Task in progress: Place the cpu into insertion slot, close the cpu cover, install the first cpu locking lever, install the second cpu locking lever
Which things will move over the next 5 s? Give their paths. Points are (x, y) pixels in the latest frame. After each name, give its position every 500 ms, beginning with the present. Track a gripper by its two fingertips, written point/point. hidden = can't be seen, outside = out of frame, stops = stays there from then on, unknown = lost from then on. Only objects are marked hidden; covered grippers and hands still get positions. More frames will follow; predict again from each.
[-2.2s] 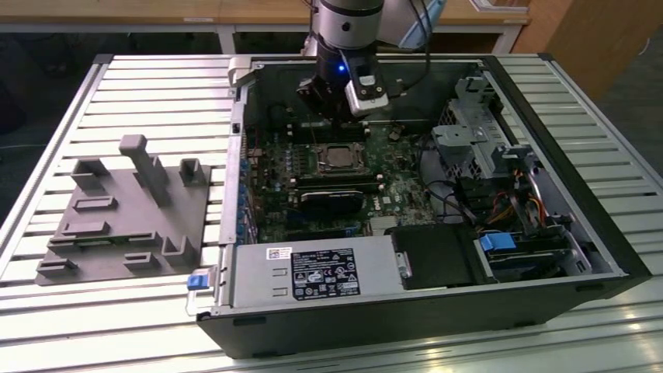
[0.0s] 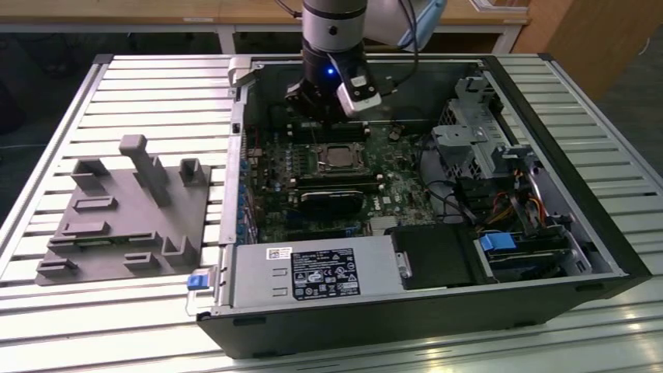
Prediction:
gripper: (327, 143)/(327, 143) (319, 143)/(318, 143) (314, 142)/(314, 142) (311, 141)/(311, 141) (308, 139)/(308, 139) (305, 139)/(305, 139) (305, 137)/(304, 137) (304, 136)/(304, 136) (304, 134)/(303, 134) (303, 132)/(303, 132) (303, 129)/(302, 129)

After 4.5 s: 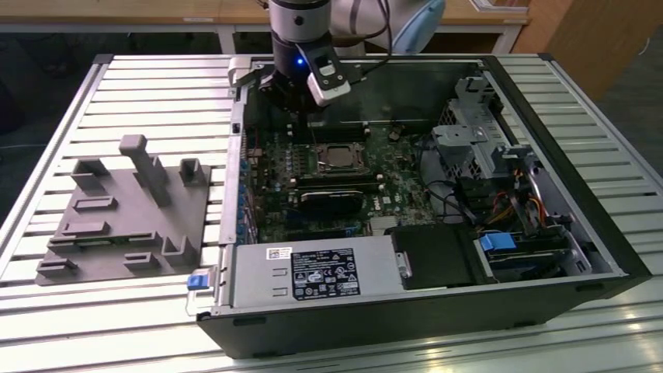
metal cpu locking lever: (314, 138) (314, 137) (315, 136) (324, 137) (333, 138) stops
gripper: (303, 132)/(303, 132) (303, 129)/(302, 129) (306, 129)/(306, 129) (314, 128)/(314, 128) (323, 129)/(323, 129) (325, 128)/(324, 128) (325, 129)/(325, 129) (325, 130)/(325, 130) (328, 131)/(328, 131) (331, 133)/(331, 133) (333, 136)/(333, 136)

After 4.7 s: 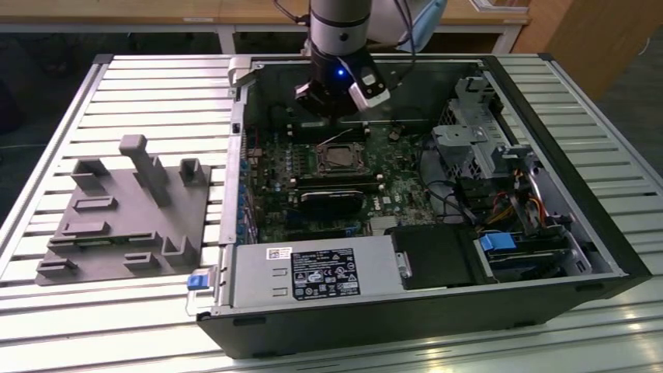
gripper: (332, 134)/(332, 134) (334, 136)/(334, 136) (336, 135)/(335, 135) (339, 135)/(339, 135) (341, 135)/(341, 135) (344, 137)/(344, 137) (346, 139)/(346, 139) (347, 142)/(346, 142) stops

